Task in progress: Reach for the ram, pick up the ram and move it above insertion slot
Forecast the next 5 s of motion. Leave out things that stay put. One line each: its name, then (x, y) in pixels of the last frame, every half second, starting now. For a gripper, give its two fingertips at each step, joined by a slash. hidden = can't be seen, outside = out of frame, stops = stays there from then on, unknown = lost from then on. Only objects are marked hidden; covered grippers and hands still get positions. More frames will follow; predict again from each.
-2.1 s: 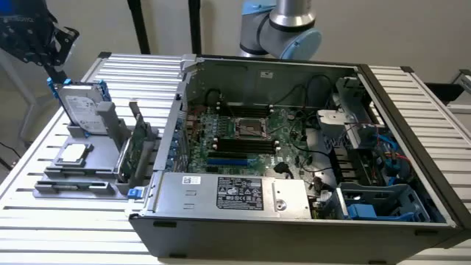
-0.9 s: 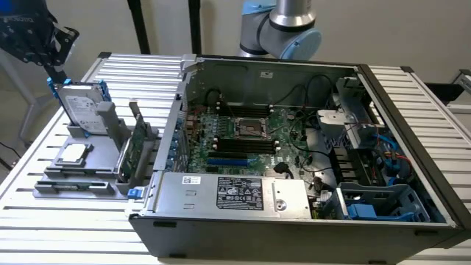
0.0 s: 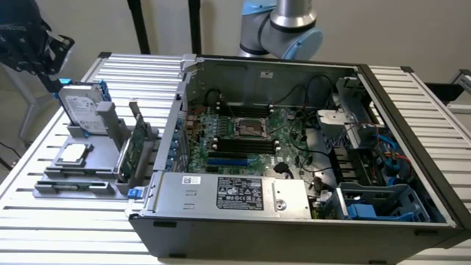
gripper: (60, 87)/(59, 87) (55, 97)/(54, 97) (50, 108)/(49, 108) (46, 118)/(45, 118) stops

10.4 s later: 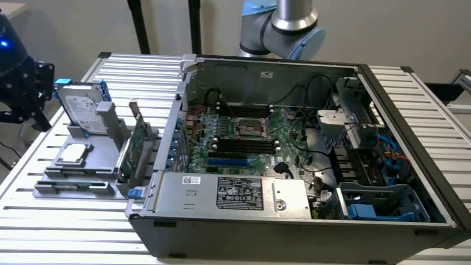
gripper: (45, 130)/(45, 130) (46, 131)/(46, 131) (47, 132)/(47, 132) (49, 133)/(49, 134) (50, 135)/(50, 135) (52, 134)/(50, 136) (54, 132)/(50, 142) (57, 136)/(52, 145) (58, 140)/(54, 150) (60, 144)/(56, 154) (62, 148)/(58, 158)

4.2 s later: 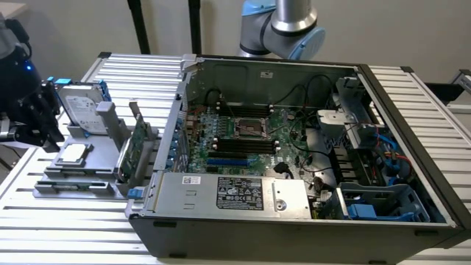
gripper: (59, 142)/(55, 151) (61, 146)/(57, 155) (63, 150)/(59, 160) (64, 155)/(60, 165) (65, 160)/(61, 170) (67, 163)/(63, 173) (69, 166)/(65, 176) (71, 169)/(67, 179) (73, 172)/(69, 181) (75, 174)/(71, 184) (77, 177)/(73, 187)

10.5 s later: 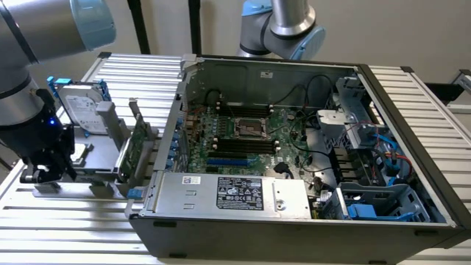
green RAM stick: (68, 179) (66, 172) (64, 165) (64, 158) (69, 150) (75, 141) (82, 132) (93, 123) (103, 118) (117, 115) (132, 113)
gripper: (72, 181)/(72, 183) (68, 175)/(68, 176) (66, 168)/(65, 170) (67, 161)/(66, 162) (73, 153)/(72, 154) (81, 145)/(80, 146) (90, 135)/(90, 137) (101, 125)/(100, 127) (113, 118)/(113, 119) (127, 115)/(127, 117) (143, 114)/(143, 115)

